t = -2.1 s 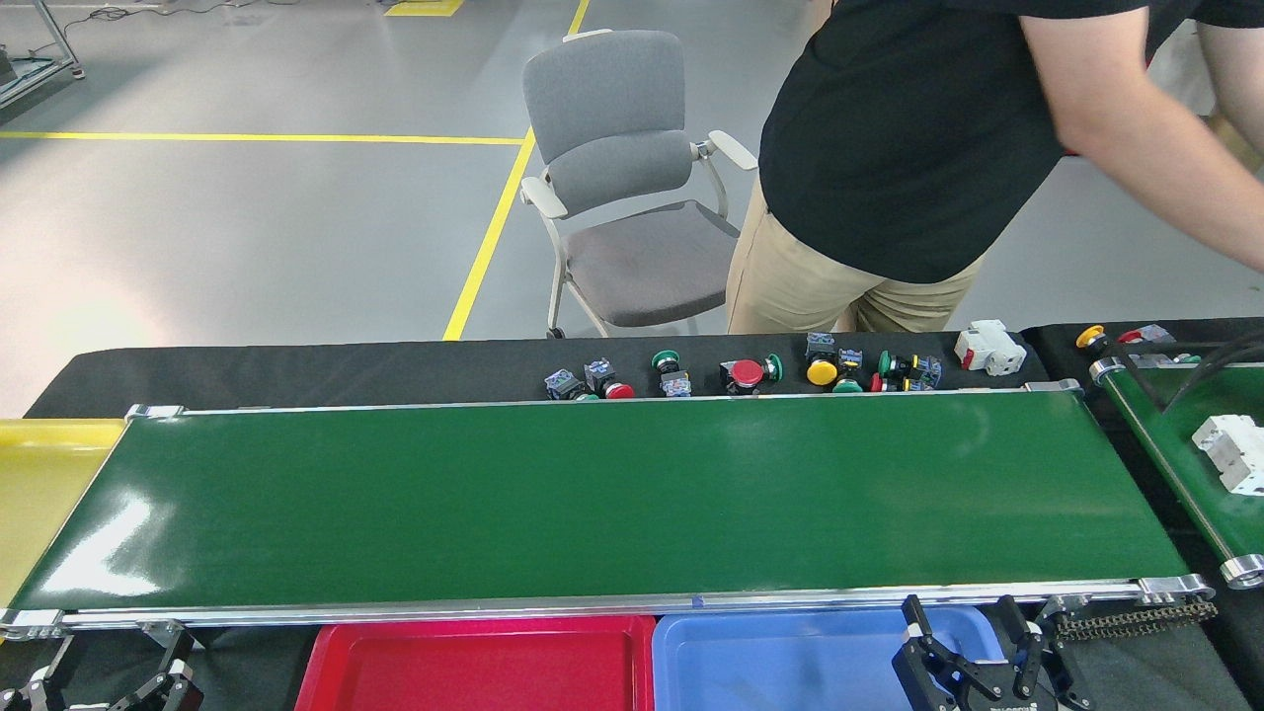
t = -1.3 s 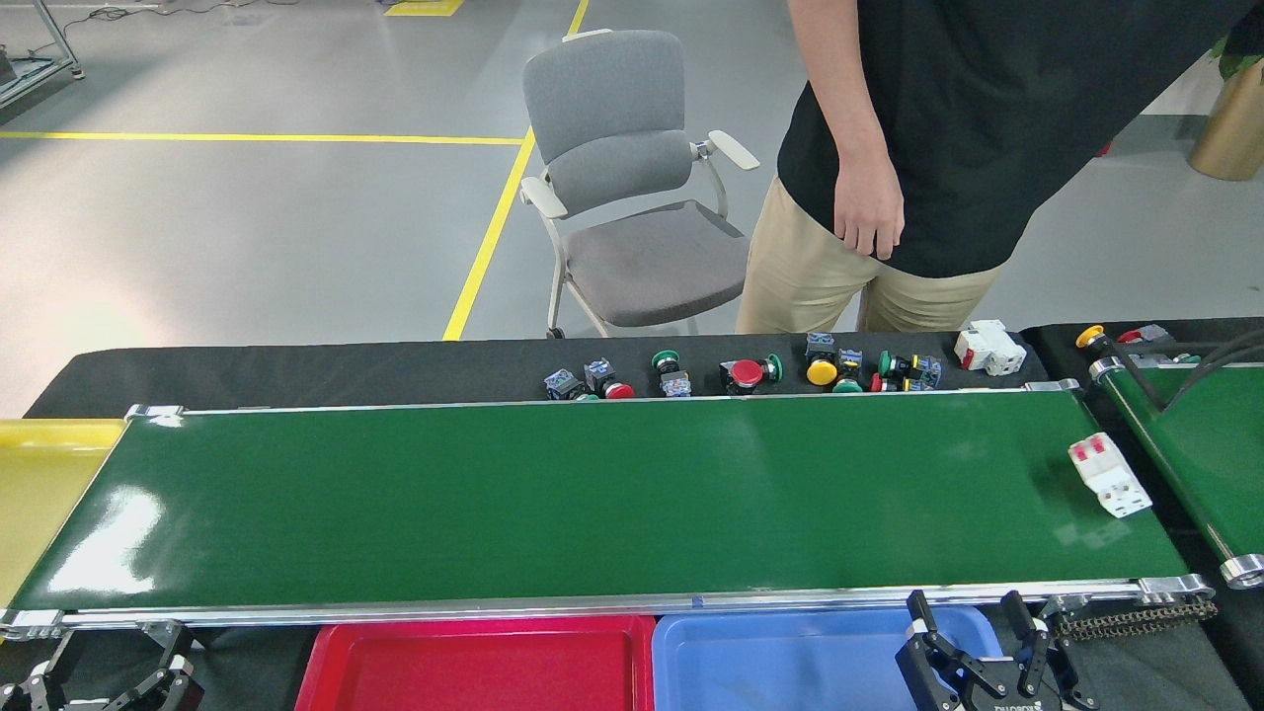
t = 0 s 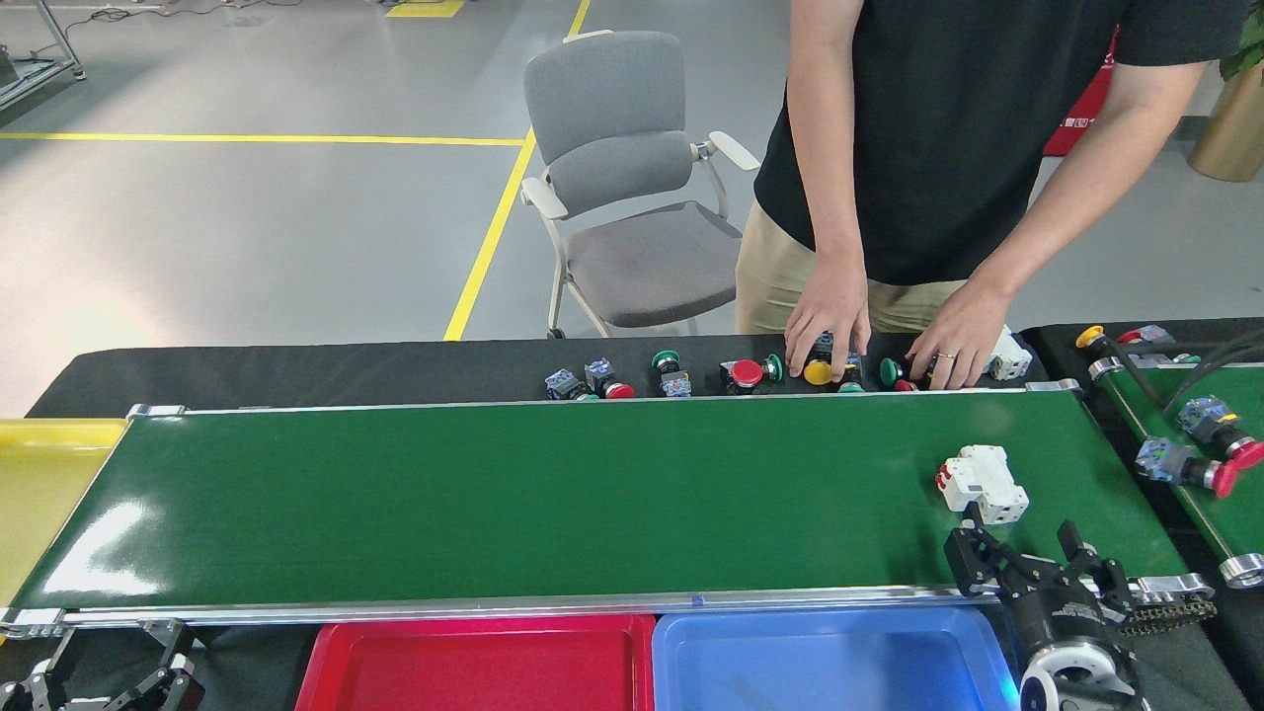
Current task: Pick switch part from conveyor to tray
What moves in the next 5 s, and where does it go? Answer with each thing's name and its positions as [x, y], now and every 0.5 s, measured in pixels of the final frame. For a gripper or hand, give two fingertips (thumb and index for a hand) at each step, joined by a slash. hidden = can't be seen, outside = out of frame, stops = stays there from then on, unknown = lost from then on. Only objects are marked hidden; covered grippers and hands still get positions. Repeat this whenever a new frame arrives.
white circuit breaker: [982, 484] [942, 488] [894, 476] [944, 651] [917, 705] [905, 709] [902, 709] [905, 709] stops
white circuit breaker: [997, 354] [1003, 355] [1003, 355] [996, 354] [997, 354] [997, 360] [954, 358] [921, 350] [871, 330] [873, 330] [985, 361]
red push-button switch: [1185, 466] [1119, 513] [1079, 521] [1034, 520] [993, 521] [951, 523] [909, 521] [870, 519] [817, 511] [723, 593] [589, 681]
red push-button switch: [1221, 433] [1192, 446] [1105, 483] [1063, 482] [1024, 484] [984, 485] [944, 487] [906, 487] [859, 482] [818, 484] [786, 484]
red push-button switch: hidden [1256, 421] [1223, 432] [1193, 438] [1134, 450] [1092, 460] [1052, 463] [1016, 464] [973, 466] [935, 466] [905, 469]
yellow push-button switch: [820, 359] [823, 367] [831, 350] hidden [1234, 442] [1187, 451] [1123, 467] [1085, 476] [1042, 478] [1002, 480] [971, 484]
red push-button switch: [918, 383] [939, 372] [940, 364] hidden hidden hidden hidden hidden [1254, 431] [1236, 450] [1199, 472]
green push-button switch: [849, 371] [855, 371] [863, 354] hidden hidden [1252, 423] [1226, 428] [1200, 443] [1123, 492] [1087, 494] [1056, 500]
green push-button switch: [910, 369] [924, 362] [924, 336] hidden hidden hidden hidden [1251, 419] [1206, 429] [1180, 436] [1131, 451]
yellow push-button switch: [1106, 346] [1110, 348] [1110, 348] [1107, 346] [1108, 346] hidden hidden hidden [1098, 261] hidden hidden
red push-button switch: [1145, 340] [1149, 342] [1149, 342] [1146, 340] [1147, 340] [1149, 341] [1148, 336] [1152, 332] [1061, 269] hidden hidden
hand on the left: [863, 352]/[837, 379] [882, 361]/[839, 377] [879, 340]/[845, 354] [1211, 371]/[1196, 402] [995, 298]/[983, 320] [1006, 351]/[994, 371] [972, 352]/[960, 380] [935, 339]/[918, 370] [887, 324]/[853, 357] [890, 324]/[854, 358] [1000, 350]/[963, 381]
hand on the right: [909, 355]/[916, 379] [914, 340]/[933, 362] [914, 326]/[926, 350] outside [1140, 316]/[1179, 342] [1113, 339]/[1186, 347] [1106, 338]/[1174, 347] [1115, 336]/[1186, 344] [1072, 245]/[1106, 261] outside outside
robot's left gripper: [88, 636]/[186, 633] [89, 625]/[187, 622] [90, 621]/[188, 618] [90, 621]/[188, 618] [90, 621]/[188, 619] [92, 621]/[190, 619] [92, 621]/[190, 619] [93, 620]/[190, 618] [94, 619]/[191, 617] [95, 618]/[192, 616] [120, 603]/[214, 605]
robot's right gripper: [1064, 527]/[976, 510] [975, 498]/[895, 494] [903, 473]/[879, 474] [985, 670]/outside [1001, 634]/[934, 667] [950, 528]/[868, 535] [951, 564]/[867, 568] [910, 511]/[846, 510] [821, 510]/[812, 511] [716, 587]/[703, 596] [622, 644]/[559, 707]

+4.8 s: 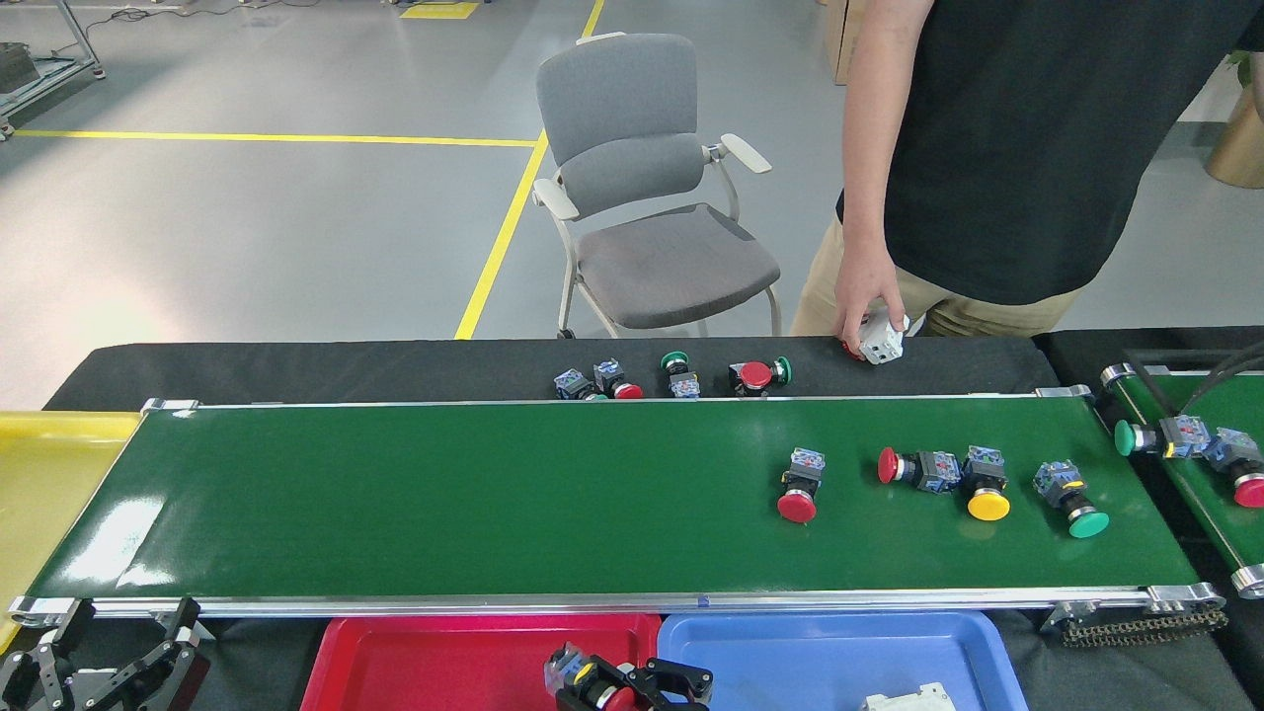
white circuit breaker: [881, 336] [1141, 399] [1213, 465] [1157, 500] [1107, 508] [1059, 506] [1020, 508] [989, 514] [954, 519] [908, 517] [858, 514]
red push-button switch: [800, 484] [764, 485] [724, 486] [680, 486] [640, 486] [595, 486] [564, 493] [488, 608] [429, 694] stops
red push-button switch: [918, 468] [884, 470] [843, 469] [799, 468] [758, 468] [719, 468] [680, 470] [648, 472] [613, 475] [569, 476] [525, 475]
yellow push-button switch: [986, 484] [950, 485] [908, 485] [864, 484] [822, 483] [776, 480] [771, 530] [677, 614] [606, 677] stops
red push-button switch: [1238, 466] [1139, 482] [1073, 485] [1028, 484] [986, 484] [938, 482] [902, 482] [871, 486] [836, 490] [790, 490] [743, 489]
green push-button switch: [1070, 500] [1034, 501] [993, 500] [948, 498] [905, 498] [859, 496] [827, 498] [793, 501] [757, 504] [711, 504] [664, 503]
green push-button switch: hidden hidden hidden hidden [1258, 448] [1230, 450] [1181, 462] [1131, 507] [1082, 541] [1034, 538] [985, 535]
red push-button switch: [616, 381] [621, 381] [618, 381] [615, 381] [614, 381] [610, 381] [633, 383] [657, 376] [788, 353] [1106, 300] hidden
green push-button switch: [681, 375] [684, 375] [681, 375] [678, 375] [677, 375] [673, 375] [674, 375] [690, 370] [808, 342] [1110, 277] hidden
green push-button switch: [579, 389] [583, 389] [581, 389] [577, 389] [577, 389] [583, 387] [611, 381] [634, 374] [765, 356] [1131, 361] [1254, 474]
green push-button switch: [764, 371] [767, 371] [764, 371] [761, 371] [760, 371] [758, 371] [767, 354] [861, 315] [930, 286] hidden hidden
green push-button switch: [1161, 436] [1086, 474] [1030, 485] [987, 484] [945, 484] [897, 480] [860, 482] [828, 486] [792, 490] [746, 490] [700, 488]
yellow push-button switch: hidden hidden [1217, 427] [1194, 433] [1106, 422] [1021, 413] [989, 415] [962, 419] [932, 423] [890, 422] [847, 420]
red push-button switch: hidden hidden hidden [1250, 444] [1219, 444] [1130, 446] [1086, 437] [1061, 443] [1032, 448] [988, 445] [943, 442]
hand on the left: [901, 328]/[863, 359] [1151, 384]/[1115, 414] [1014, 328]/[984, 350] [842, 270]/[822, 290] [703, 314]/[672, 331] [622, 375]/[579, 395] [668, 353]/[638, 379] [697, 352]/[651, 386] [825, 323]/[774, 377] [1150, 255]/[1126, 331] [1125, 301]/[1105, 332]
hand on the right: outside [1228, 277]/[1258, 296] [1125, 298]/[1134, 314] [1040, 324]/[1054, 331] [929, 313]/[941, 328] [749, 349]/[769, 385] [753, 344]/[785, 382] [846, 300]/[871, 335] [914, 267]/[936, 300] outside outside
robot's left gripper: [96, 607]/[193, 606] [139, 594]/[231, 600] [326, 556]/[406, 587] [577, 515]/[652, 558] [592, 497]/[664, 532] [593, 478]/[627, 491] [567, 485]/[574, 489] [388, 617]/[448, 683] [229, 621]/[314, 634] [222, 600]/[310, 612] [425, 481]/[496, 512]
robot's right gripper: [621, 653]/outside [696, 545]/[628, 586] [981, 579]/[893, 582] [952, 558]/[868, 556] [850, 485]/[779, 483] [790, 487]/[769, 488] [786, 536]/[764, 541] [698, 617]/[630, 674] [781, 545]/[707, 577] [978, 600]/[892, 598] [834, 543]/[752, 554]

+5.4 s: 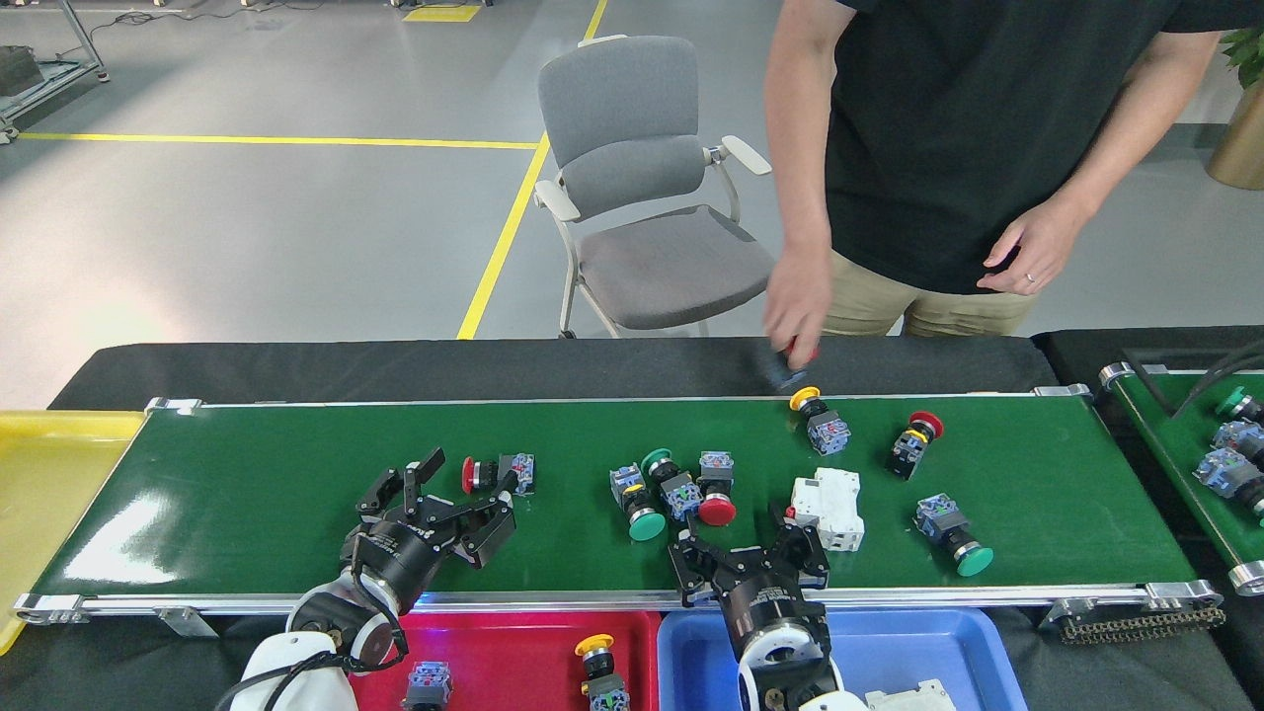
white circuit breaker: [826, 510] [806, 486] [763, 484] [724, 488] [691, 490] [649, 492] [608, 492] [568, 492] [530, 492] [493, 493] [454, 494]
red push-button switch: [498, 474] [471, 472] [447, 472] [431, 518] [447, 686] [476, 709] stops
yellow push-button switch: [602, 675] [604, 673] [600, 673] [577, 679] stops
red push-button switch: [715, 488] [703, 482] [655, 600] [614, 662] stops
green push-button switch: [636, 502] [601, 502] [558, 502] [519, 504] [483, 506] [440, 507] [399, 505] [358, 504] [349, 512] [390, 628] hidden
green push-button switch: [954, 535] [915, 535] [872, 533] [831, 537] [793, 541] [751, 541] [708, 535] [672, 524] [581, 658] [531, 709] [528, 709]
red push-button switch: [1248, 442] [1211, 457] [1110, 495] [1082, 504] [1052, 508] [1008, 508] [964, 507] [921, 506] [884, 506] [844, 507] [803, 509]
green push-button switch: [1244, 409] [1228, 423] [1211, 440] [1150, 478] [1084, 486] [1046, 486] [1003, 486] [959, 486] [921, 486] [883, 487] [843, 488]
green push-button switch: [1236, 480] [1126, 515] [1071, 514] [1033, 520] [1000, 523] [957, 523] [912, 521] [868, 521] [829, 521] [790, 523] [749, 523]
green push-button switch: hidden hidden [1260, 427] [1230, 447] [1193, 466] [1152, 516] [1107, 517] [1063, 516] [1024, 517] [987, 519] [946, 519]
red push-button switch: [782, 365] hidden hidden hidden [1253, 446] [1212, 454] [1142, 462] [1103, 472] [1067, 474] [1030, 476] [991, 477]
green push-button switch: [671, 484] [637, 466] [595, 468] [556, 468] [523, 468] [482, 470] [443, 470] [404, 470] [379, 469] [350, 468] [311, 468]
yellow push-button switch: [820, 419] [789, 419] [749, 419] [713, 421] [683, 423] [644, 424] [605, 423] [568, 423] [534, 424] [500, 425] [463, 425]
red push-button switch: [914, 442] [881, 444] [840, 442] [803, 446] [774, 448] [734, 448] [694, 448] [655, 446] [618, 448] [583, 450] [545, 450]
hand on the left: [816, 346]/[796, 367] outside [897, 288]/[879, 310] [836, 249]/[818, 269] [847, 255]/[829, 277] [856, 275]/[836, 296] [862, 287]/[840, 304] stops
hand on the right: [987, 263]/[980, 284] [1078, 273]/[1073, 288] [1080, 273]/[1082, 279] [1026, 330]/[1044, 336] [1078, 327]/[1089, 335] [1083, 324]/[1099, 332] stops
robot's left gripper: [447, 458]/[514, 482] [443, 463]/[508, 482] [426, 465]/[494, 476] [450, 488]/[462, 492] [443, 656]/outside [300, 609]/[384, 632] [303, 533]/[383, 542] [309, 507]/[386, 511] [340, 496]/[347, 496] [366, 641]/[435, 687] [265, 633]/[346, 662]
robot's right gripper: [769, 509]/[698, 518] [714, 478]/[692, 482] [686, 595]/[626, 638] [700, 565]/[630, 610] [976, 558]/[889, 557] [893, 549]/[810, 560] [742, 518]/[695, 531] [675, 515]/[661, 522] [618, 661]/outside [735, 546]/[668, 593] [966, 604]/[883, 603]

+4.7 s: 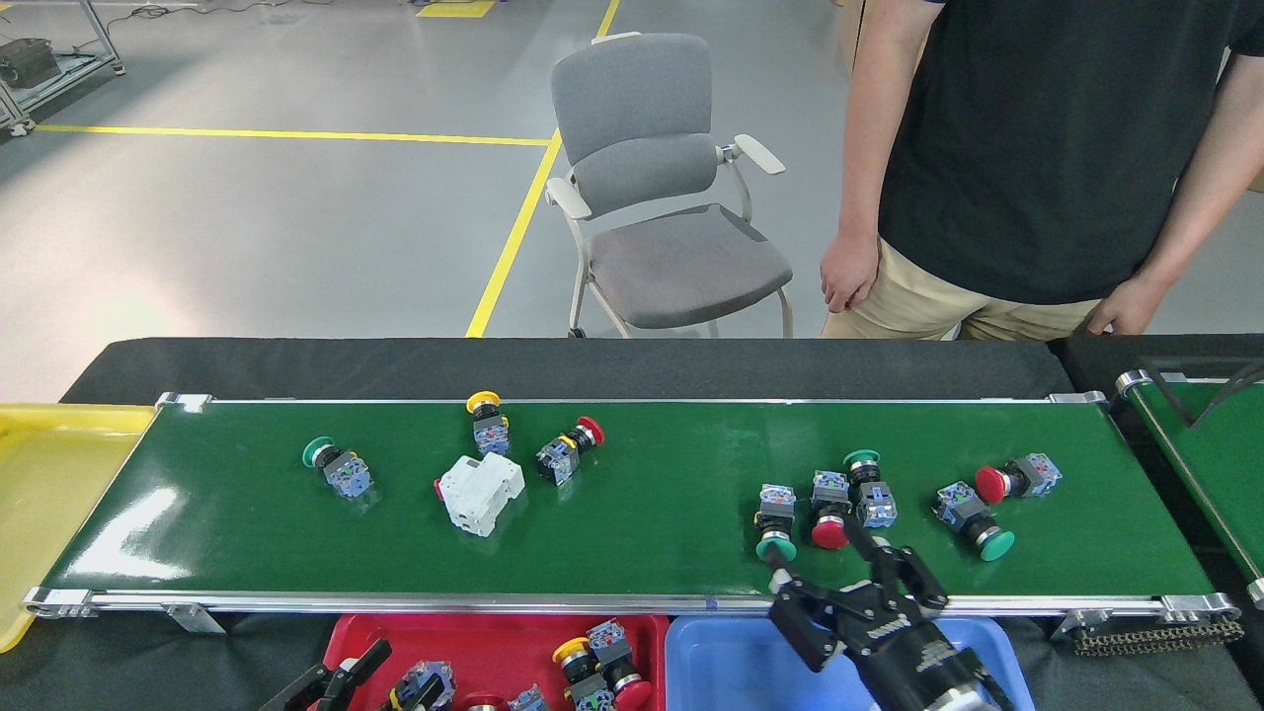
white circuit breaker: [480, 494] [439, 494] [400, 492] [363, 490] [346, 477] [348, 474] [371, 489] [508, 537] [713, 624] [748, 677] [749, 685]
red push-button switch: [829, 508] [789, 510] [747, 508] [705, 505] [686, 490] [648, 549] [598, 652] hidden hidden hidden hidden
green push-button switch: [869, 488] [828, 488] [787, 488] [744, 484] [720, 478] [680, 529] [591, 638] hidden [547, 689] stops
green push-button switch: [776, 523] [733, 523] [690, 523] [647, 519] [610, 518] [569, 519] [529, 518] [488, 519] [440, 523] [400, 523] [360, 522]
green push-button switch: [974, 519] [931, 519] [889, 519] [845, 517] [806, 516] [764, 515] [726, 515] [685, 515] [638, 517] [596, 517] [556, 517]
red push-button switch: [1017, 478] [976, 476] [937, 478] [896, 476] [859, 475] [819, 475] [782, 475] [743, 475] [697, 476] [659, 476] [621, 476]
green push-button switch: [336, 468] [297, 468] [259, 468] [227, 466] [195, 462] [160, 463] [124, 463] [82, 480] [49, 499] stops
yellow push-button switch: [488, 425] [449, 425] [413, 425] [381, 423] [349, 420] [314, 420] [280, 418] [243, 419] [199, 422] [164, 423] [120, 437]
red push-button switch: [571, 450] [530, 450] [492, 448] [456, 448] [423, 447] [408, 437] [389, 429] [353, 430] [310, 432] [273, 433] [237, 433]
robot's left gripper: [373, 650]/[442, 698] [213, 641]/[298, 658] [252, 540]/[325, 568] [300, 512]/[365, 538] [314, 482]/[377, 494] [346, 475]/[351, 476] [363, 498]/[367, 499] [411, 510]/[416, 513] [691, 631]/[723, 674] [597, 583]/[668, 645] [206, 613]/[295, 623]
robot's right gripper: [846, 527]/[774, 550] [986, 632]/[900, 632] [827, 525]/[745, 536] [767, 519]/[688, 532] [731, 494]/[663, 507] [689, 484]/[647, 495] [609, 616]/[540, 682] [842, 492]/[765, 514] [1009, 616]/[921, 616] [1050, 628]/[959, 624] [1052, 629]/[960, 623]

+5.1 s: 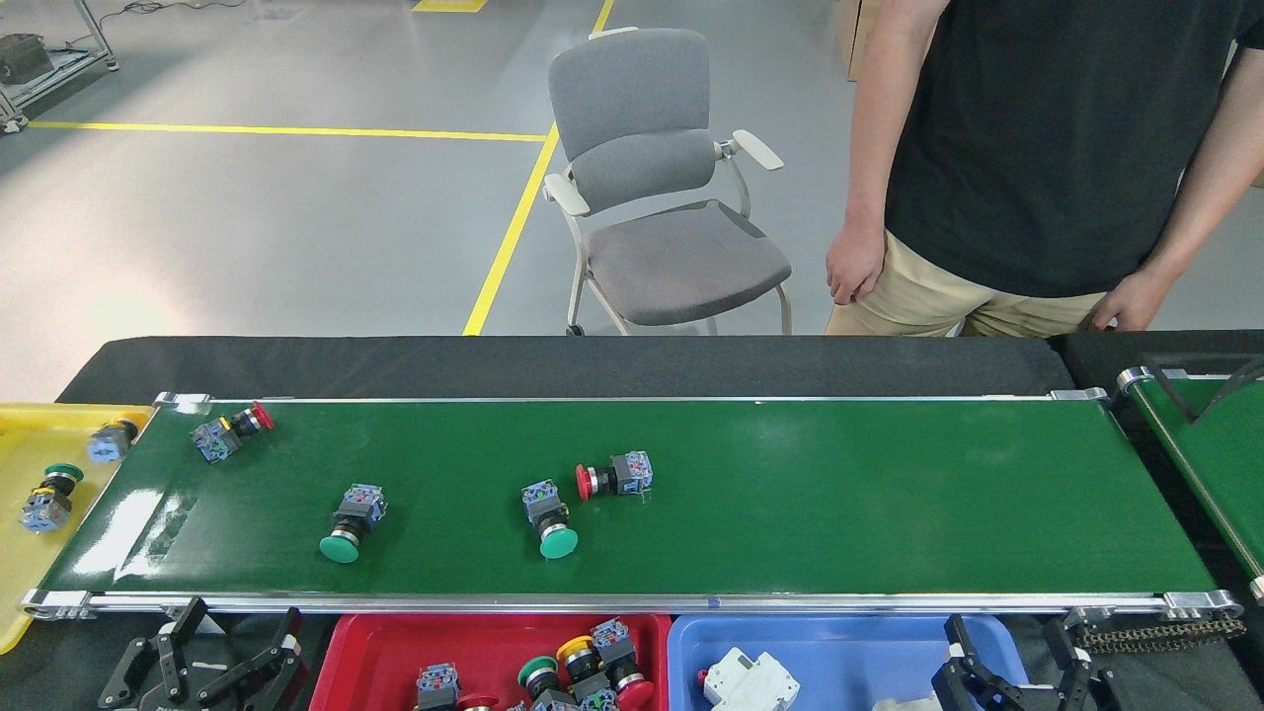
green push-button switch: [354, 521] [300, 529] [270, 539] [275, 549] hidden hidden hidden hidden hidden hidden hidden
green push-button switch: [549, 517] [497, 522] [447, 526] [406, 528] [365, 529] [322, 531] [281, 533] [254, 538] [299, 599] [379, 691] [373, 691]
red push-button switch: [614, 476] [564, 479] [516, 481] [478, 483] [438, 484] [397, 486] [356, 488] [323, 487] [303, 486] [265, 488] [225, 488]
green push-button switch: [51, 498] [25, 512] [12, 520] stops
yellow push-button switch: [113, 440] [74, 461] [53, 471] stops
red push-button switch: [231, 433] [181, 438] [133, 444] [103, 452] [81, 464] stops
hand on the left: [871, 284]/[849, 302] [852, 284]/[832, 302] [842, 284]/[823, 302] stops
hand on the right: [1090, 324]/[1110, 334] [1073, 318]/[1091, 328] [1062, 315]/[1079, 325] stops
robot's left gripper: [207, 609]/[295, 619] [237, 551]/[317, 563] [262, 522]/[270, 523] [295, 635]/[327, 653] [294, 675]/outside [219, 607]/[308, 617] [221, 546]/[305, 549] [249, 521]/[268, 520] [313, 599]/[324, 603] [324, 673]/outside [182, 654]/[273, 658]

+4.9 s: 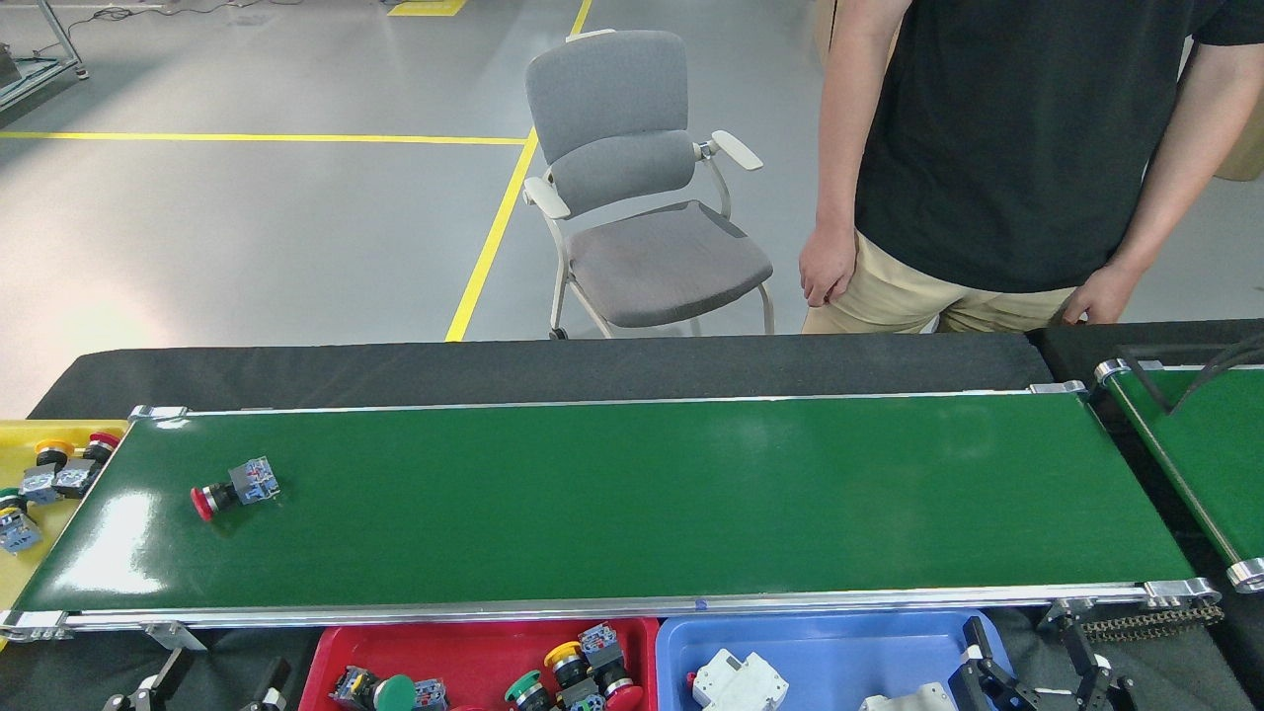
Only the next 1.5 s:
red push-button switch: [235, 488] [192, 490] [158, 490] [124, 490]
hand on the left: [841, 288]/[822, 306] [841, 288]/[822, 306] [837, 288]/[818, 306] [808, 278]/[788, 296]
hand on the right: [1063, 318]/[1080, 328] [1063, 318]/[1080, 328] [1060, 320]/[1078, 328] [1027, 326]/[1045, 334]
robot's left gripper: [198, 655]/[287, 667] [140, 604]/[233, 605] [134, 622]/[226, 625] [135, 633]/[227, 637]

